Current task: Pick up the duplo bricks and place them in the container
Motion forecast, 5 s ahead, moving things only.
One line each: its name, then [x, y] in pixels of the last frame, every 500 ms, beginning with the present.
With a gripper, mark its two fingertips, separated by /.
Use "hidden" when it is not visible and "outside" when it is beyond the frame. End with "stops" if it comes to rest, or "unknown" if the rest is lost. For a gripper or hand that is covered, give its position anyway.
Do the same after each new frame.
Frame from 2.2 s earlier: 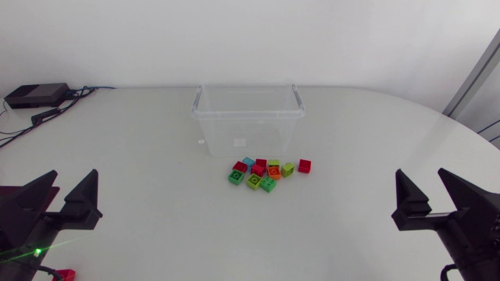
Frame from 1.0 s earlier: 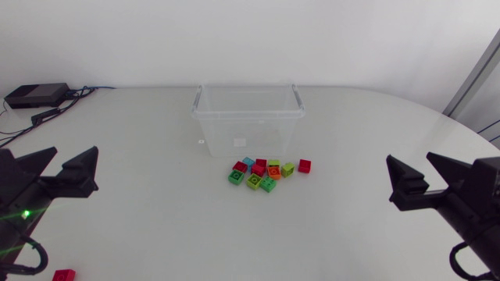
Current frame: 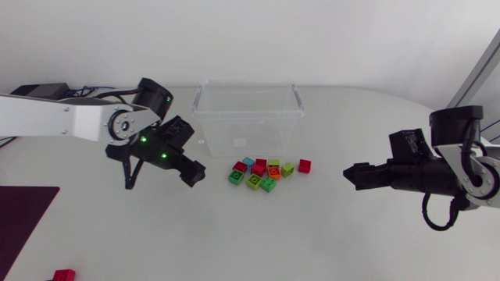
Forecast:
green duplo brick: [236, 177] [236, 177] hidden hidden [223, 136] [219, 99] [228, 118] [234, 144] stops
red duplo brick: [305, 166] [305, 166] [305, 166] [305, 166] [305, 166] [308, 162] [311, 139] [298, 95] [280, 84] [270, 117] [273, 130]
robot's left gripper: [183, 165]/[204, 182] [218, 168]/[237, 183] [229, 174]/[243, 185] [226, 180]/[233, 187] [218, 137]/[227, 143] [216, 96]/[225, 101] [215, 97]/[235, 105] [197, 91]/[223, 106] [214, 153]/[231, 177] [225, 166]/[243, 187] [226, 165]/[244, 182]
robot's right gripper: [340, 176]/[369, 174] [324, 197]/[344, 181] [318, 183]/[336, 166] [307, 179]/[319, 160] [302, 183]/[312, 165] [300, 176]/[304, 168] [311, 152]/[316, 144] [296, 94]/[302, 86] [272, 94]/[278, 87] [264, 101]/[280, 85] [285, 136]/[305, 113]

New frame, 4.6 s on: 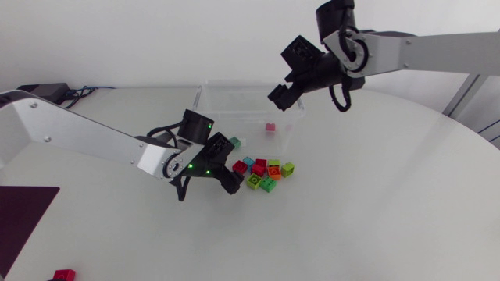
red duplo brick: [240, 168] [240, 168] [240, 167] [237, 160] [218, 130] [215, 98] [222, 131] [230, 141] [231, 141] hidden hidden
lime duplo brick: [287, 169] [287, 169] [287, 169] [287, 169] [287, 169] [287, 169] [301, 143] [300, 95] [284, 109] [265, 137] [260, 139]
robot's left gripper: [226, 163]/[244, 183] [227, 164]/[245, 181] [233, 165]/[245, 174] [237, 168]/[244, 174] [217, 135]/[225, 141] [209, 91]/[218, 97] [211, 94]/[232, 105] [204, 114]/[229, 130] [231, 161]/[251, 183] [241, 176]/[259, 196] [243, 170]/[263, 190]
robot's right gripper: [267, 102]/[285, 84] [288, 147]/[308, 123] [291, 181]/[310, 159] [289, 183]/[308, 167] [285, 178]/[304, 164] [283, 178]/[296, 168] [296, 157]/[304, 151] [298, 100]/[307, 94] [276, 98]/[284, 93] [272, 104]/[294, 90] [295, 132]/[322, 113]

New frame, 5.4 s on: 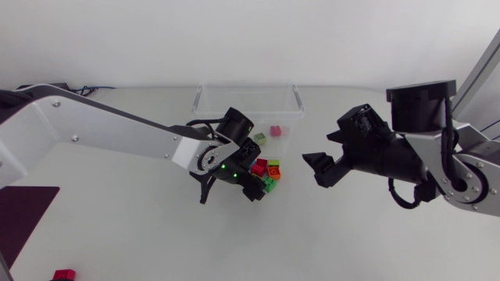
robot's left gripper: [241, 175]/[259, 193] [246, 176]/[259, 187] [240, 183]/[254, 195] [238, 179]/[257, 197] [235, 177]/[253, 194] [245, 175]/[261, 190] [243, 177]/[257, 192] [242, 182]/[255, 197] [242, 186]/[252, 198] [241, 187]/[250, 200] [238, 178]/[248, 190]
robot's right gripper: [301, 161]/[326, 141] [306, 161]/[332, 141] [306, 163]/[332, 143] [305, 168]/[331, 147] [307, 169]/[333, 148] [307, 169]/[333, 148] [308, 169]/[334, 148] [308, 170]/[333, 149] [308, 171]/[334, 150] [308, 173]/[334, 152] [308, 177]/[334, 155]

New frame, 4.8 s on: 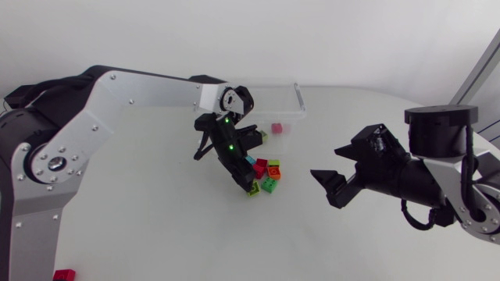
robot's left gripper: [239, 183]/[248, 196] [239, 167]/[250, 181] [235, 189]/[243, 215] [241, 178]/[248, 206] [241, 180]/[245, 207] [241, 184]/[243, 201] [234, 181]/[237, 194] [235, 186]/[242, 212] [237, 177]/[253, 199] [245, 190]/[255, 202] [245, 194]/[252, 202]

